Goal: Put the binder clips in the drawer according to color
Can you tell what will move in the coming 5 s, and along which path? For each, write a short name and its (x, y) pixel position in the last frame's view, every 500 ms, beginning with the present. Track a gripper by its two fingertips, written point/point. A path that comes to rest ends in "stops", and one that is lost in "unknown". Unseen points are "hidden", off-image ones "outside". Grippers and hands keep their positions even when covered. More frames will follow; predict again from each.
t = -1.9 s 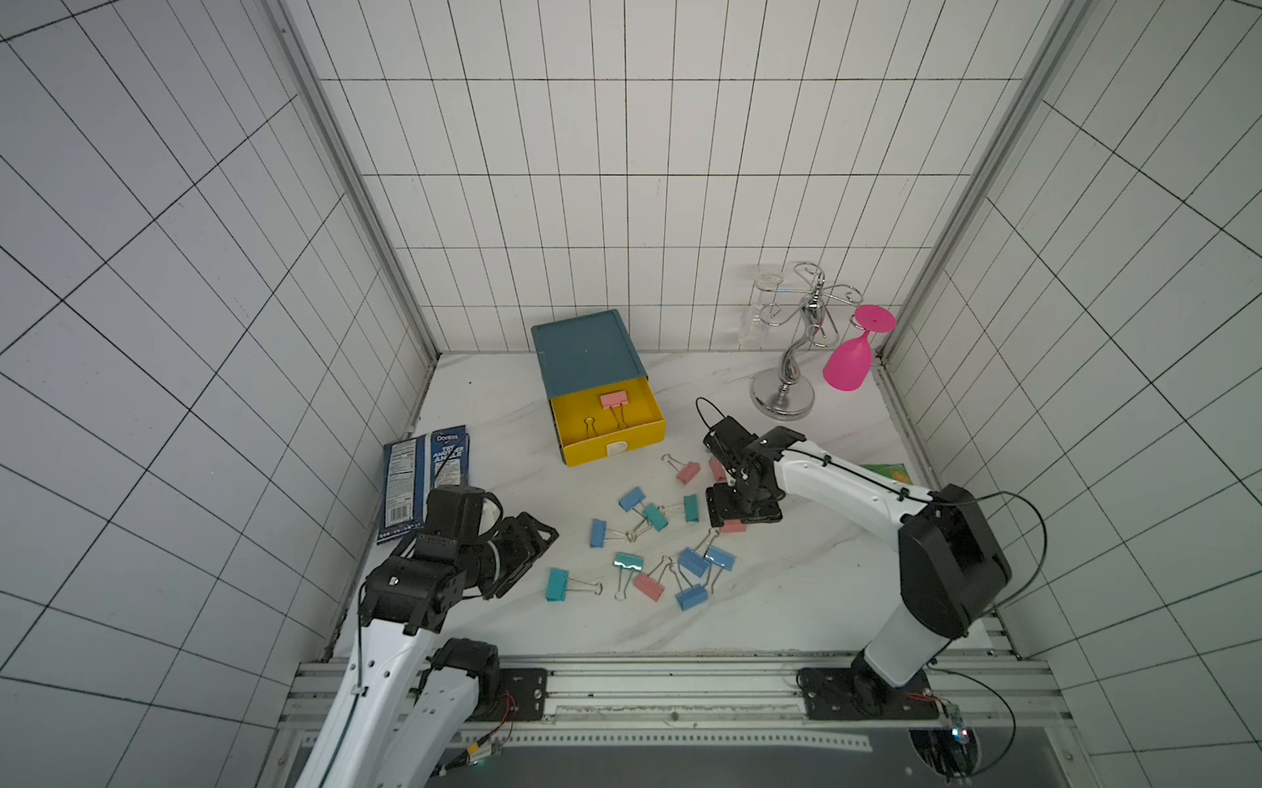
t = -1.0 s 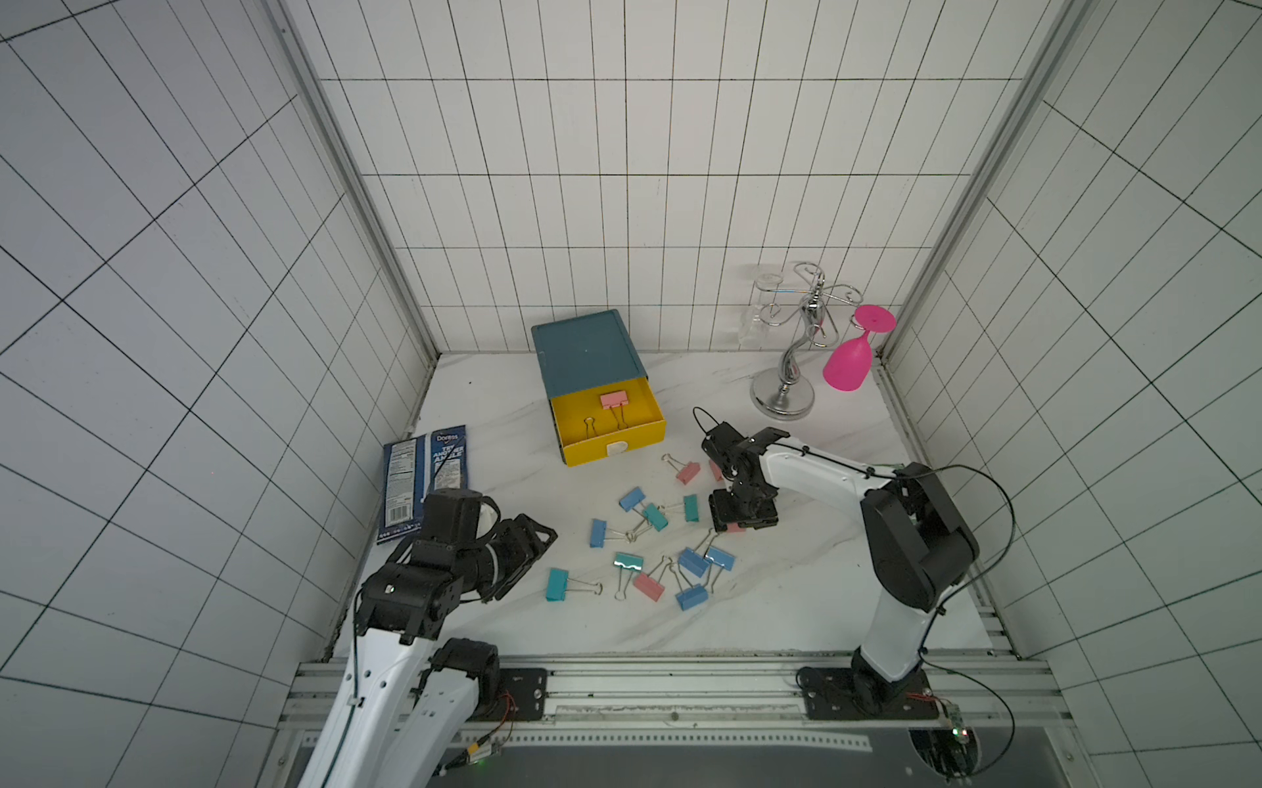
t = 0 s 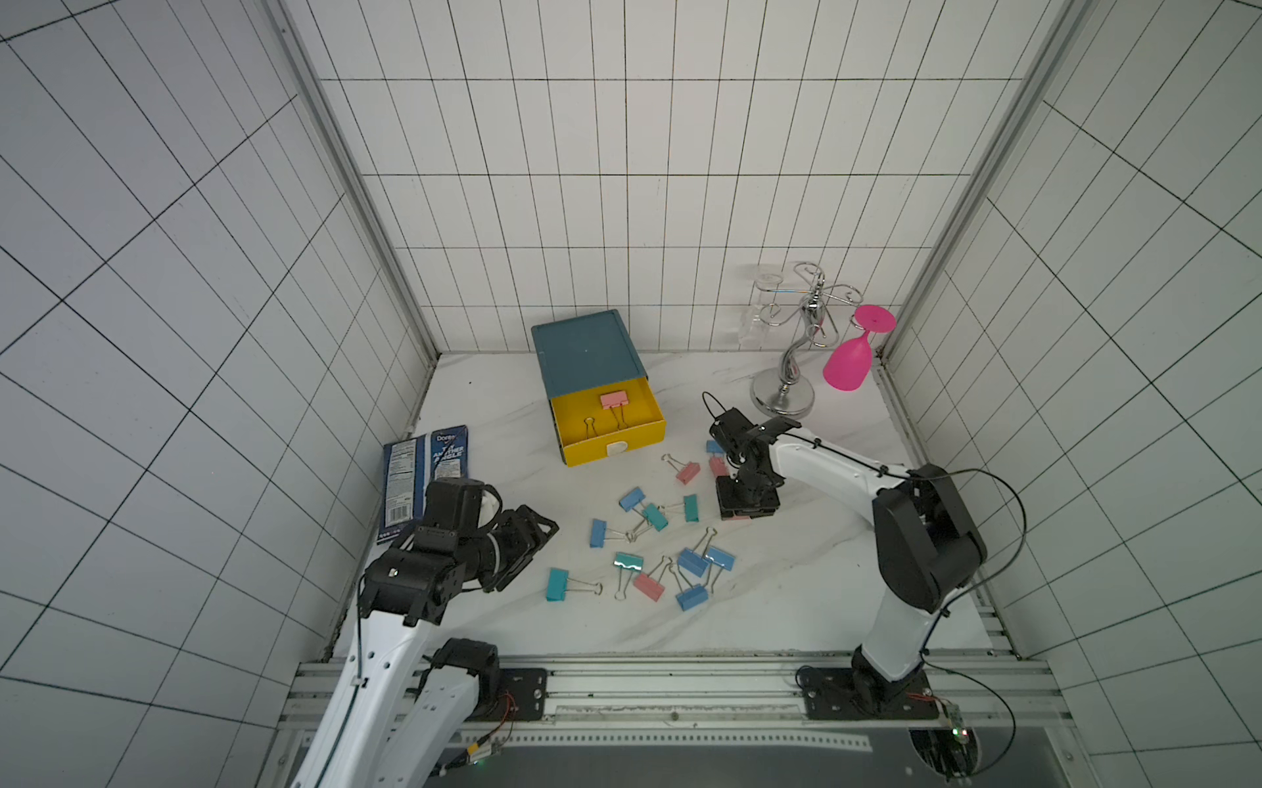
pink binder clip: (739, 508) (689, 460) (638, 411) (608, 403) (594, 422) stops
robot's left gripper: (531, 554)/(557, 526) (552, 492)/(572, 464) (557, 463)/(570, 434) (550, 478)/(561, 448) (547, 489)/(560, 458) (554, 528)/(581, 505) (568, 583)/(606, 576) (605, 581)/(641, 593) (627, 569)/(660, 590) (636, 576)/(667, 598) (641, 582)/(672, 604)
robot's right gripper: (725, 516)/(750, 515) (724, 452)/(749, 454) (640, 407)/(663, 407) (596, 409)/(619, 409) (592, 399)/(624, 401) (668, 464)/(701, 461) (703, 544)/(736, 544) (721, 562)/(755, 564) (744, 574)/(782, 578) (754, 577)/(792, 582) (756, 577)/(794, 582)

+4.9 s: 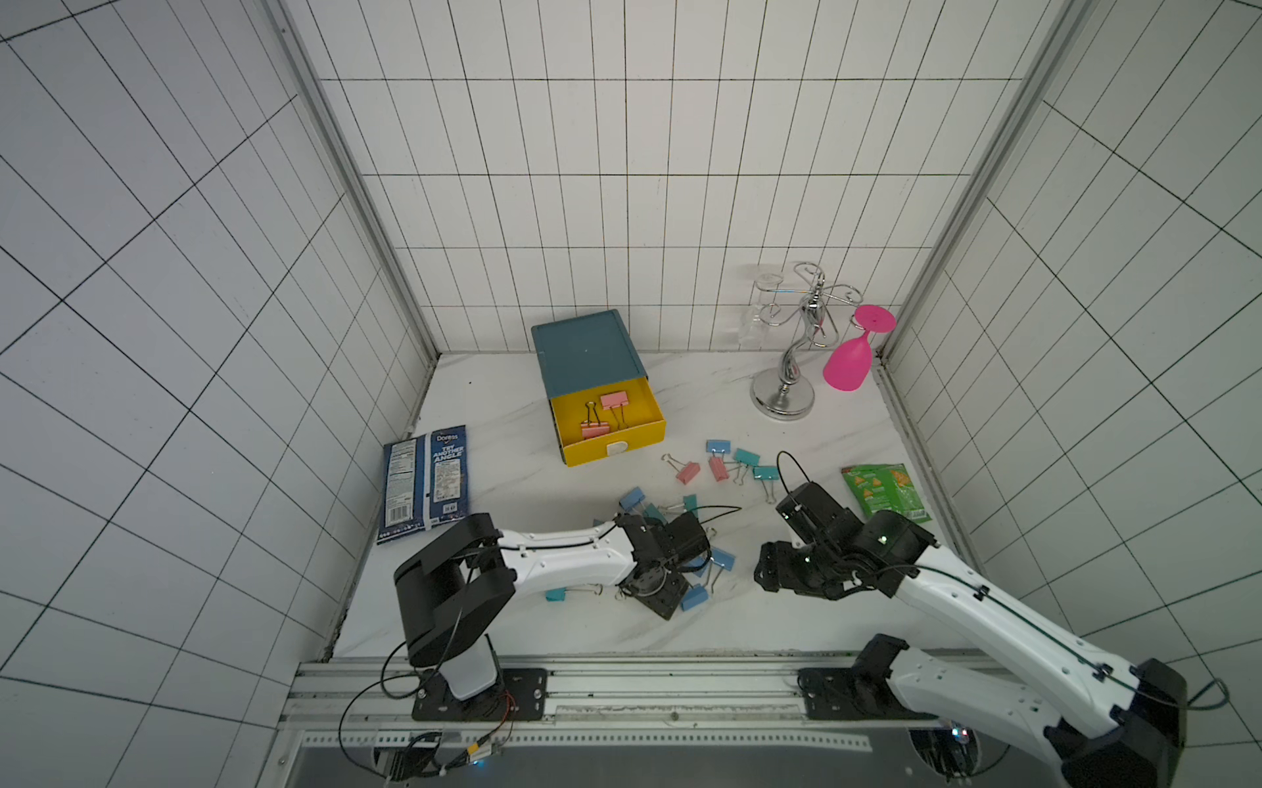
robot's left gripper: (640, 582)/(670, 603) (641, 585)/(670, 603) (639, 579)/(662, 592) (647, 541)/(672, 553) (601, 426)/(627, 428) (579, 420)/(604, 418) (568, 398)/(610, 391) (516, 411)/(559, 395) (500, 511)/(536, 484) (492, 547)/(526, 515) (490, 550)/(526, 519)
robot's right gripper: (756, 577)/(794, 582) (756, 577)/(794, 582) (758, 578)/(797, 582) (749, 514)/(785, 524) (702, 442)/(728, 453) (688, 428)/(712, 441) (695, 423)/(720, 437) (716, 441)/(745, 453) (723, 457)/(753, 465) (706, 458)/(737, 463) (701, 454)/(730, 458)

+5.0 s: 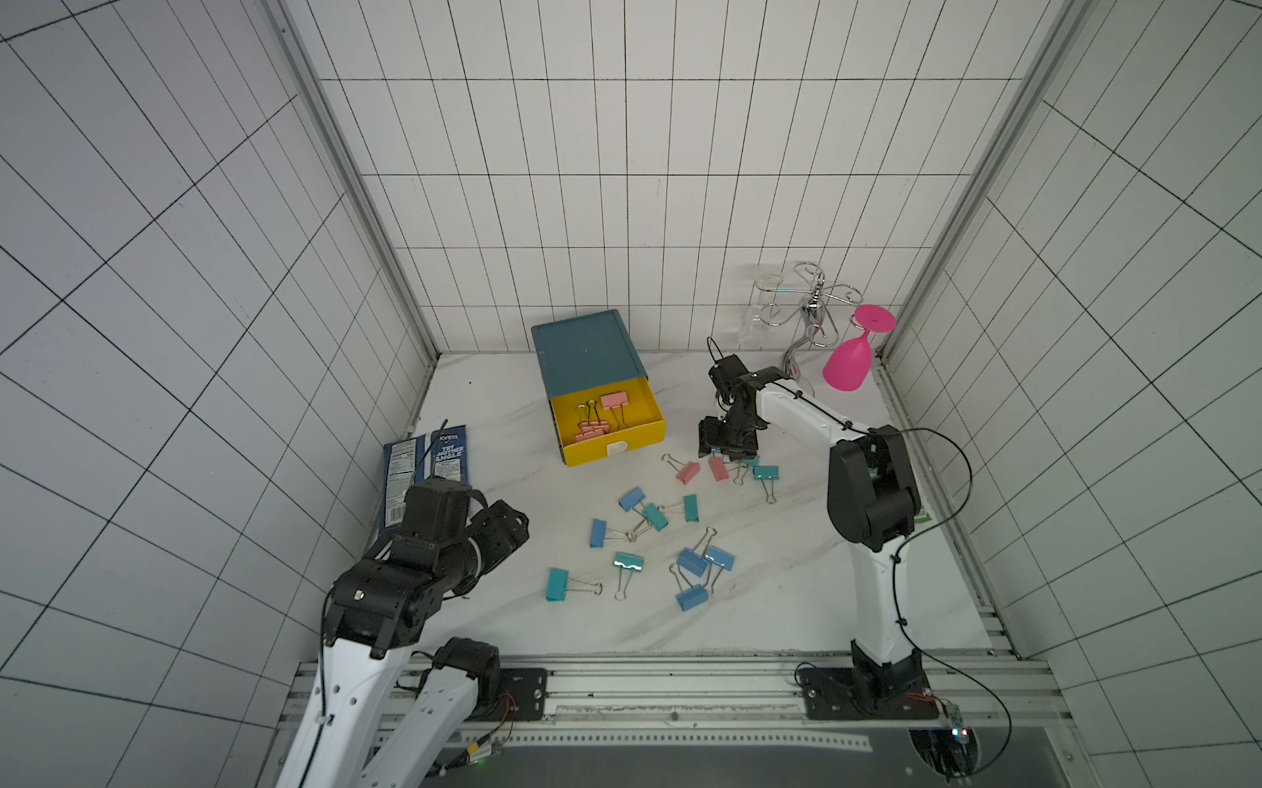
pink binder clip: (718, 467) (718, 467) (719, 490) (732, 518) (735, 511) (734, 510) (734, 510) (732, 512) (728, 512) (731, 500) (702, 444)
pink binder clip: (684, 471) (684, 471) (689, 486) (696, 508) stops
robot's left gripper: (490, 550)/(526, 519) (491, 548)/(527, 518) (493, 545)/(529, 515) (502, 548)/(536, 519) (502, 549)/(536, 519) (502, 550)/(535, 520) (505, 548)/(538, 518) (504, 550)/(537, 520) (504, 550)/(537, 520) (506, 546)/(538, 516) (514, 505)/(546, 476)
robot's right gripper: (701, 454)/(730, 458) (697, 462)/(726, 466) (697, 483)/(726, 487) (705, 512)/(737, 516) (707, 488)/(739, 492) (718, 497)/(747, 500) (714, 506)/(739, 508) (718, 509)/(740, 509) (719, 512)/(734, 512) (723, 501)/(736, 502) (725, 439)/(739, 440)

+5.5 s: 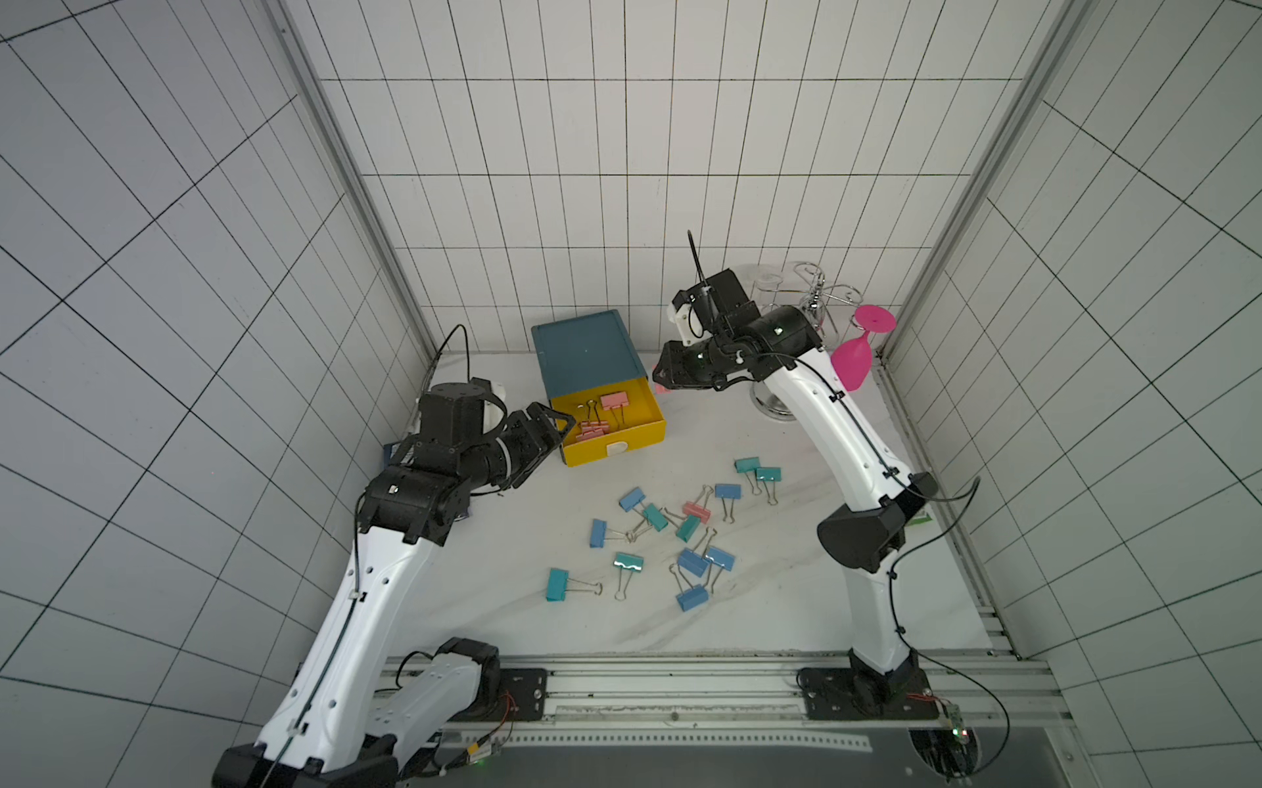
pink binder clip: (665, 378) (644, 401) (627, 420) stops
robot's left gripper: (546, 448)/(573, 419) (539, 449)/(564, 420) (534, 455)/(560, 426) (525, 470)/(553, 441) (519, 508)/(548, 478) (513, 549)/(540, 516) (511, 557)/(539, 523) stops
robot's right gripper: (655, 376)/(670, 376) (610, 382)/(626, 383) (633, 391)/(656, 392) (688, 429)/(715, 430) (724, 465)/(754, 470) (728, 487)/(761, 496) (715, 491)/(747, 503) (685, 498)/(715, 510) (656, 488)/(682, 500) (649, 487)/(674, 499) (662, 503)/(687, 514)

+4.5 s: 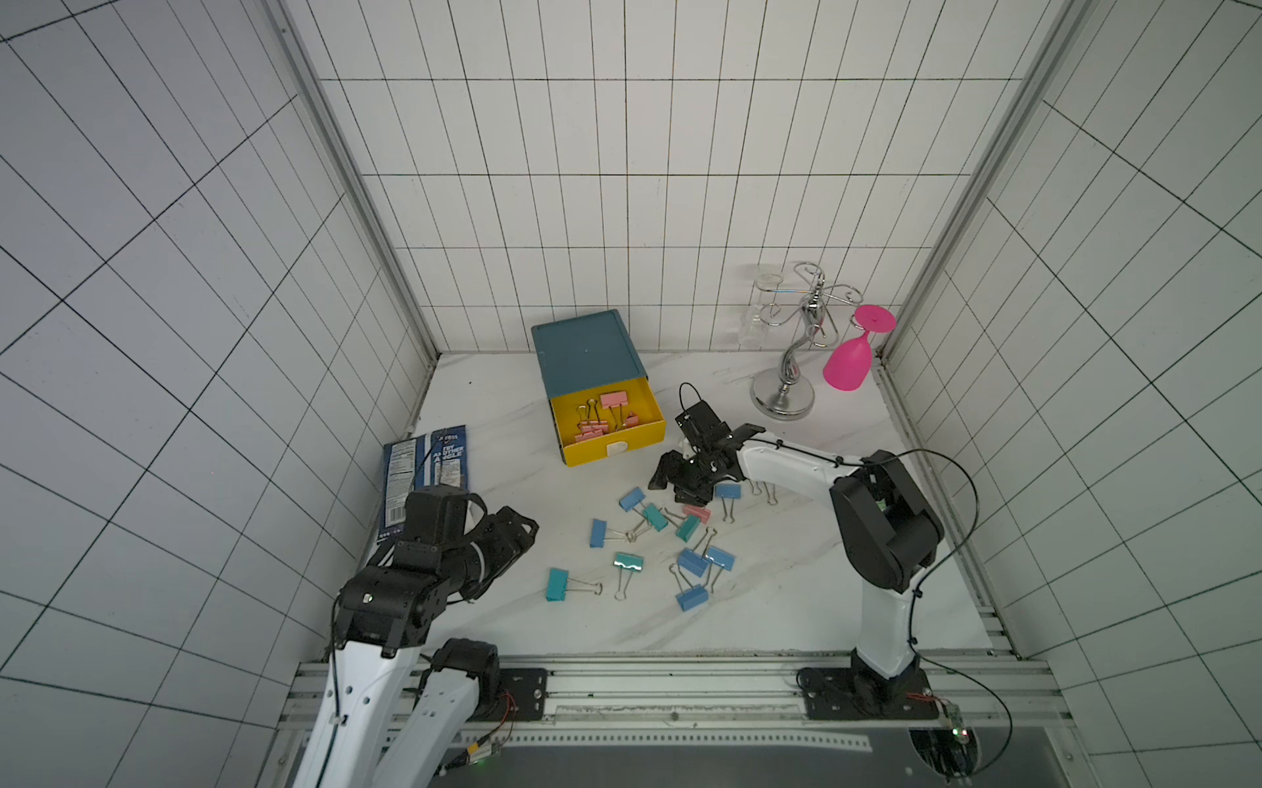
pink binder clip: (696, 508) (705, 512) (715, 514) (718, 514) (718, 514) (719, 514) (721, 506) (722, 487) (702, 447) (650, 393) (606, 395)
robot's left gripper: (504, 557)/(536, 525) (504, 557)/(535, 525) (508, 553)/(538, 520) (511, 550)/(540, 517) (511, 551)/(539, 518) (511, 554)/(538, 520) (511, 554)/(538, 520) (513, 548)/(540, 514) (529, 508)/(554, 475) (545, 446)/(568, 416) (539, 445)/(564, 417)
robot's right gripper: (649, 487)/(674, 499) (662, 503)/(687, 514) (679, 503)/(707, 511) (710, 517)/(745, 514) (713, 529)/(746, 520) (705, 524)/(736, 513) (706, 524)/(730, 516) (704, 506)/(726, 500) (711, 451)/(735, 449) (636, 410)/(658, 408) (593, 405)/(615, 403)

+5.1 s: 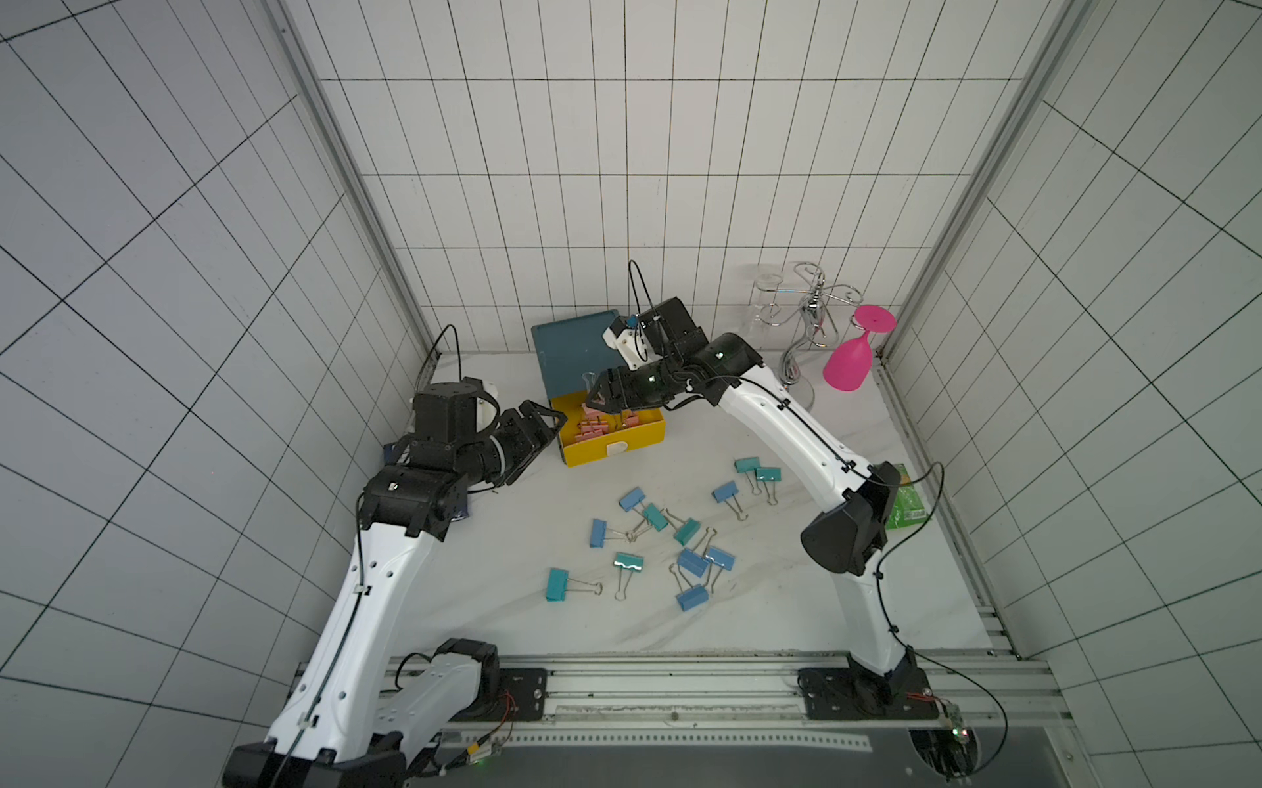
robot's left gripper: (539, 445)/(564, 417) (535, 449)/(562, 421) (533, 461)/(556, 438) (560, 484)/(560, 483) (570, 469)/(570, 469) (574, 459)/(574, 459) (571, 451)/(571, 450) (570, 437)/(570, 437) (570, 424)/(570, 424) (568, 414)/(569, 413) (567, 409)/(567, 409)
robot's right gripper: (587, 401)/(615, 399) (606, 392)/(635, 391) (676, 407)/(696, 408) (679, 437)/(680, 438) (664, 429)/(665, 430) (661, 424)/(661, 424) (658, 421)/(659, 421) (654, 418)/(655, 418) (652, 403)/(652, 404) (647, 392)/(648, 393) (644, 388)/(645, 388)

